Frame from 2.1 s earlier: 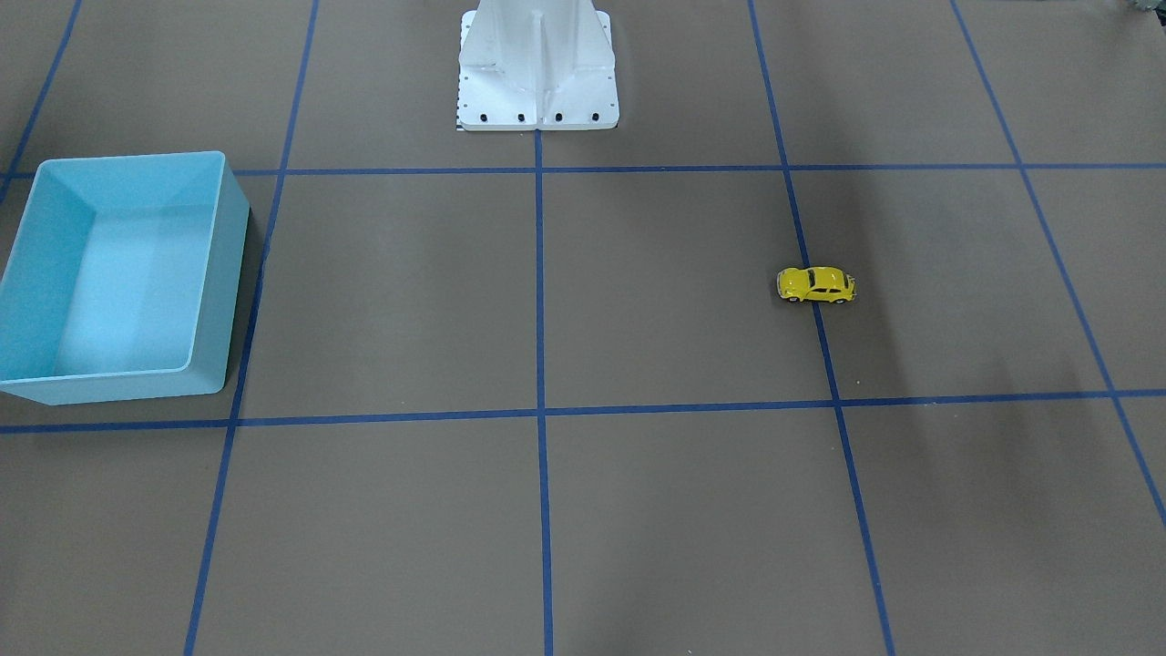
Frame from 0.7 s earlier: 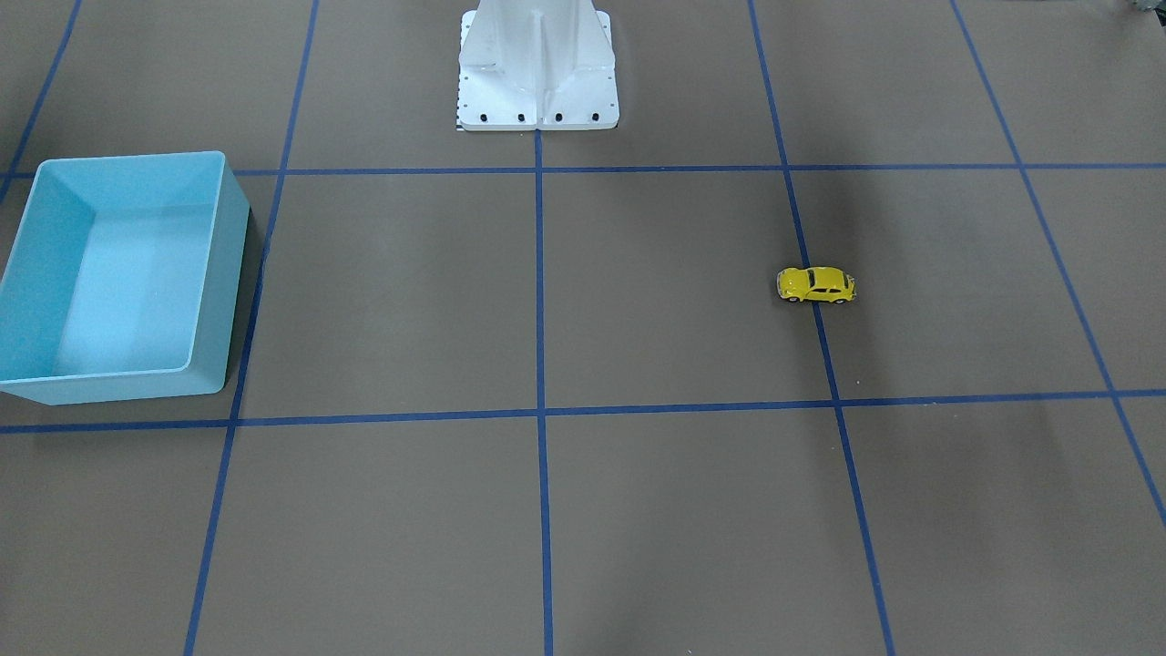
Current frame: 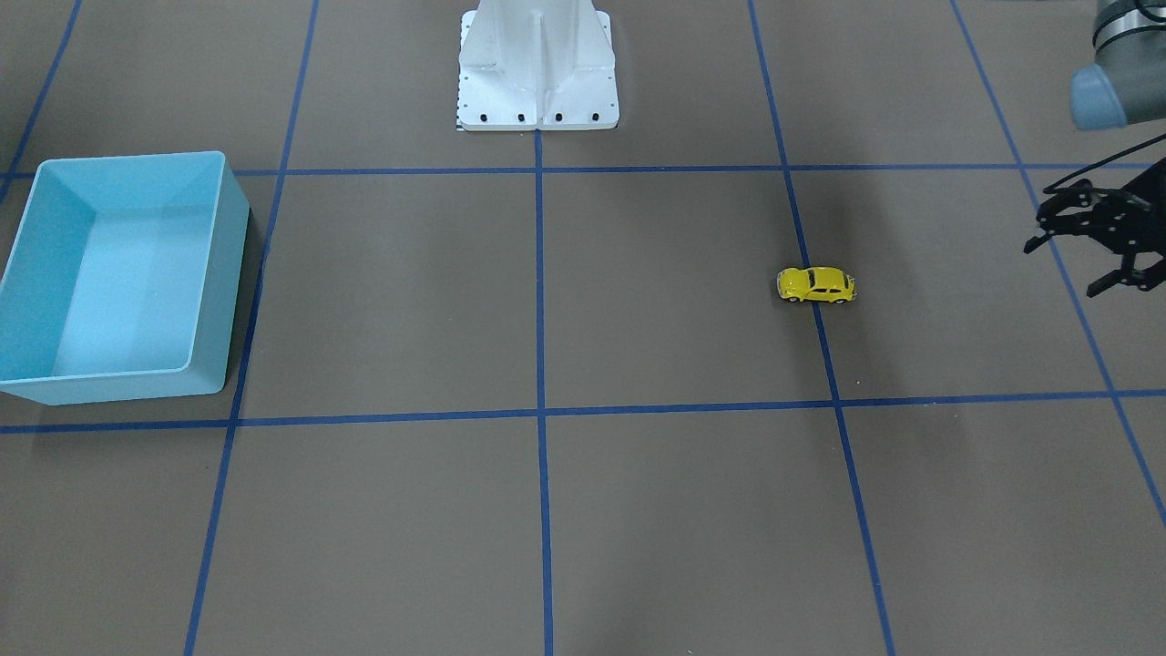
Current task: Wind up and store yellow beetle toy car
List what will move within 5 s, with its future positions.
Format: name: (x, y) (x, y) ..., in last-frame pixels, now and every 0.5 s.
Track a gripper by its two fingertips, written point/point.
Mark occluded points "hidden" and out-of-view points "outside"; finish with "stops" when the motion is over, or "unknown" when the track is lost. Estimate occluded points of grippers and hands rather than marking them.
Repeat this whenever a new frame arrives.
yellow beetle toy car: (816, 284) (816, 284) (816, 284) (816, 284) (816, 284) (816, 284) (816, 284) (814, 282) (811, 281) (782, 281) (758, 280)
robot's left gripper: (1079, 290)/(1021, 250) (966, 270)/(921, 225) (886, 267)/(852, 217) (874, 277)/(846, 225) (847, 281)/(831, 228) (842, 295)/(826, 244) (835, 301)/(820, 250) (826, 300)/(813, 252) (818, 292)/(811, 264) (792, 288)/(787, 263) (761, 300)/(758, 275)

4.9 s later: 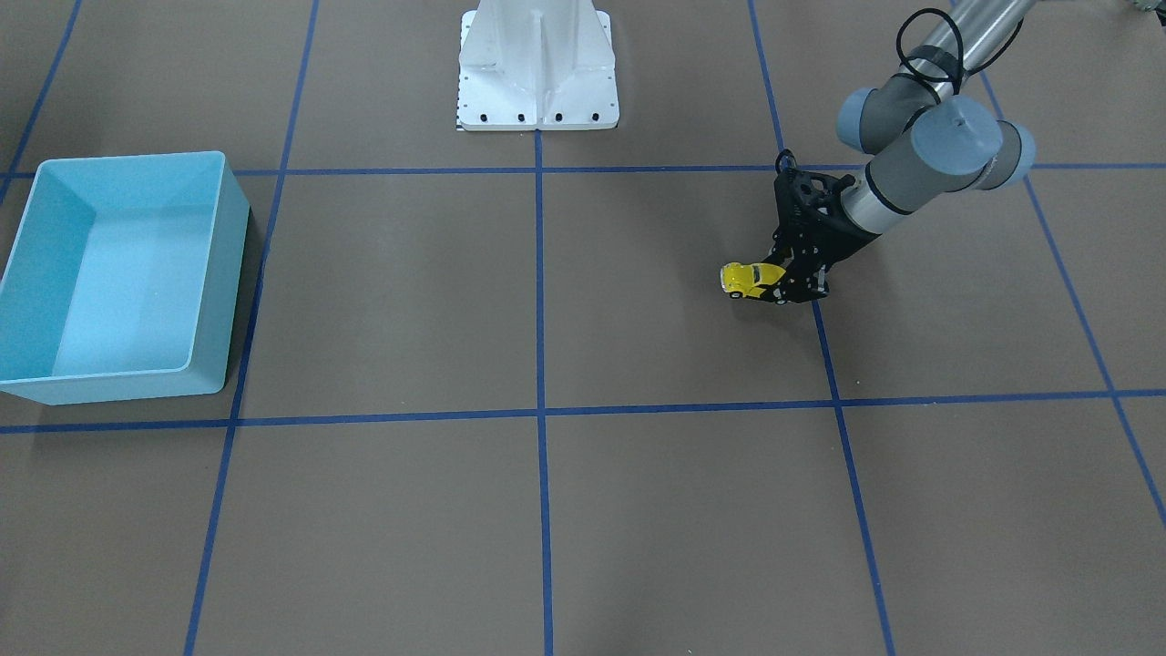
yellow beetle toy car: (758, 281) (757, 278) (760, 276) (773, 275) (787, 273) (802, 271) (815, 269) (826, 269) (837, 268) (846, 266) (854, 264)
robot's left gripper: (765, 298)/(762, 273) (754, 298)/(752, 274) (762, 296)/(760, 271) (776, 294)/(774, 269) (792, 292)/(789, 267) (808, 289)/(805, 264) (818, 287)/(815, 262) (830, 285)/(827, 260) (845, 284)/(841, 259) (853, 282)/(848, 257) (861, 280)/(857, 255)

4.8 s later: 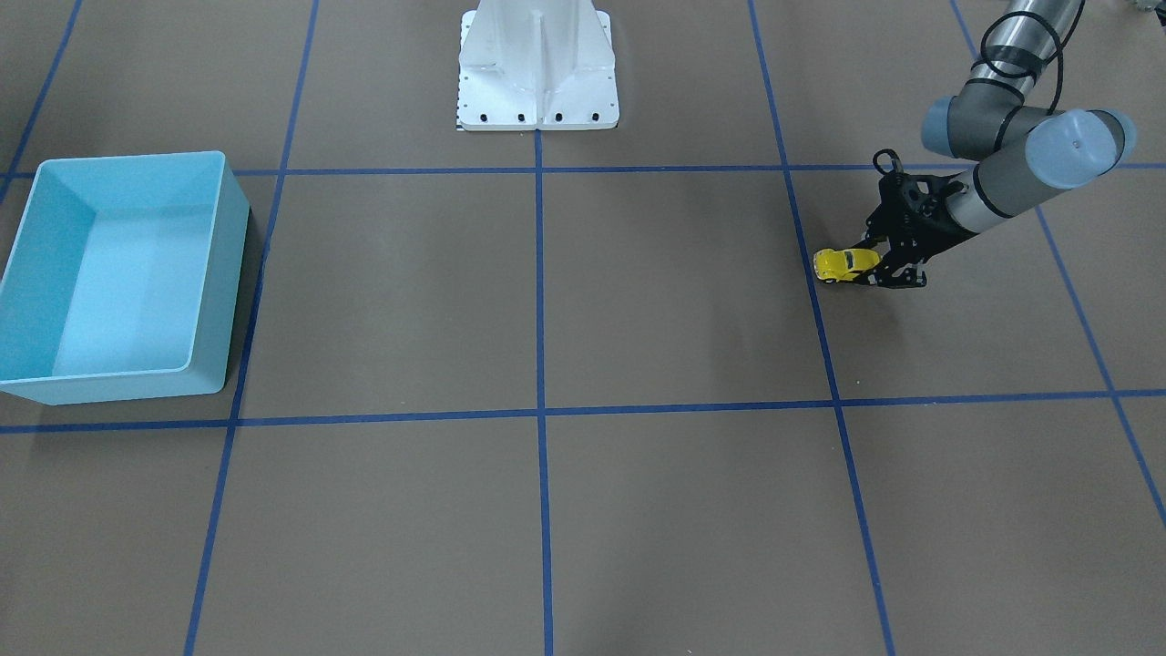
yellow beetle toy car: (851, 264) (859, 264) (868, 264) (873, 264) (872, 264) (869, 264) (813, 265) (710, 268) (612, 270) stops
robot's left gripper: (856, 281)/(852, 256) (867, 280)/(863, 255) (875, 280)/(870, 254) (880, 280)/(875, 255) (887, 278)/(882, 253) (892, 284)/(884, 246) (903, 291)/(892, 239) (911, 294)/(897, 242) (981, 302)/(950, 248) (1113, 283)/(1059, 242) outside/(1162, 237)

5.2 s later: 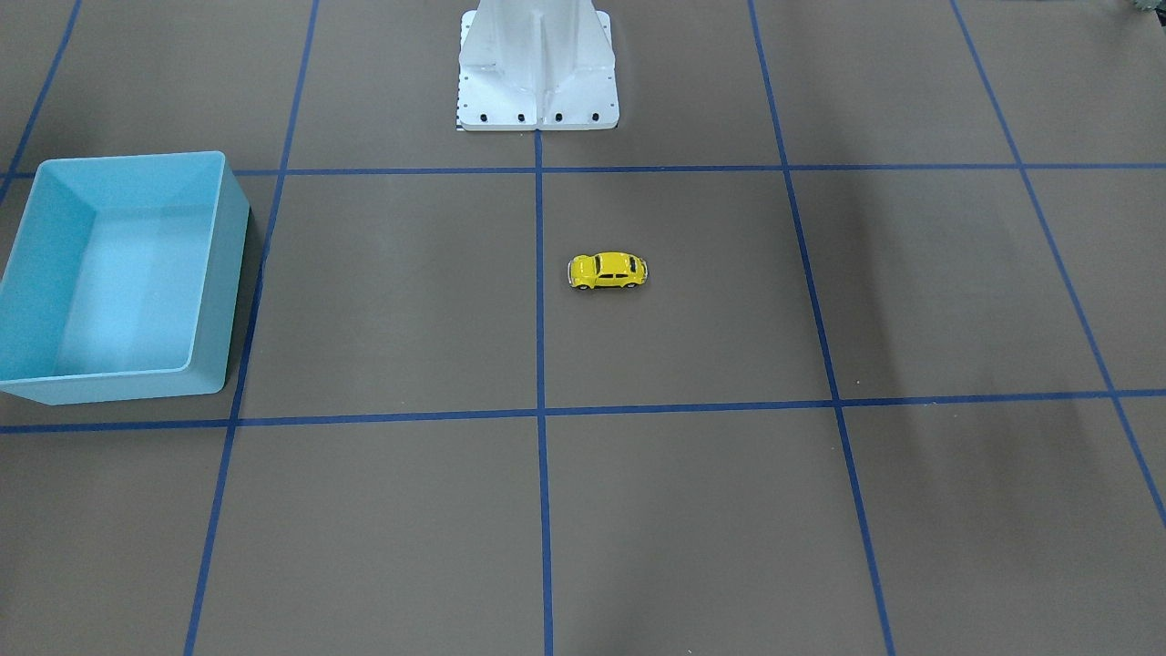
robot's right gripper: outside outside (245, 283)/(190, 348) (379, 234)/(349, 308) (481, 221)/(479, 292) (545, 251)/(551, 315) (585, 254)/(587, 314) (597, 260)/(594, 315) (606, 241)/(605, 295) stops

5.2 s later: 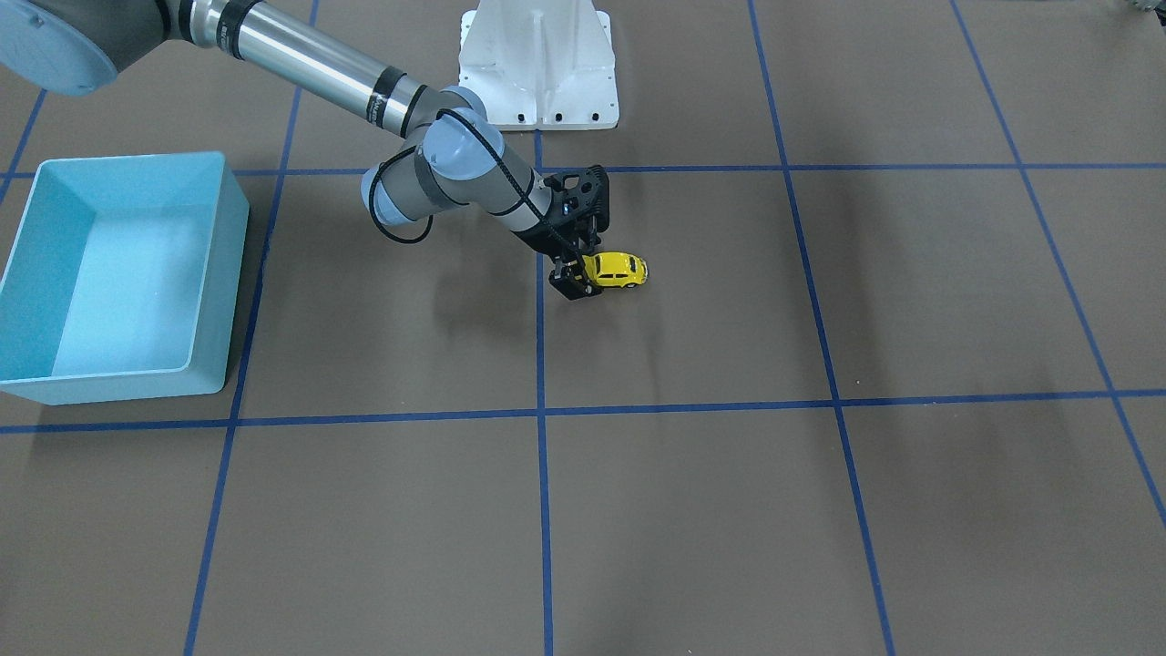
yellow beetle toy car: (607, 270) (602, 279) (598, 289) (550, 323) (458, 363) (330, 318) (209, 277) (114, 249) (114, 243) (127, 239) (135, 237)
robot's right gripper: (599, 247)/(599, 294) (598, 253)/(597, 295) (594, 274)/(593, 304) (540, 323)/(534, 356) (425, 355)/(410, 392) (312, 292)/(288, 326) (197, 262)/(166, 293) (118, 232)/(87, 263) (86, 224)/(54, 257) (31, 222)/outside outside

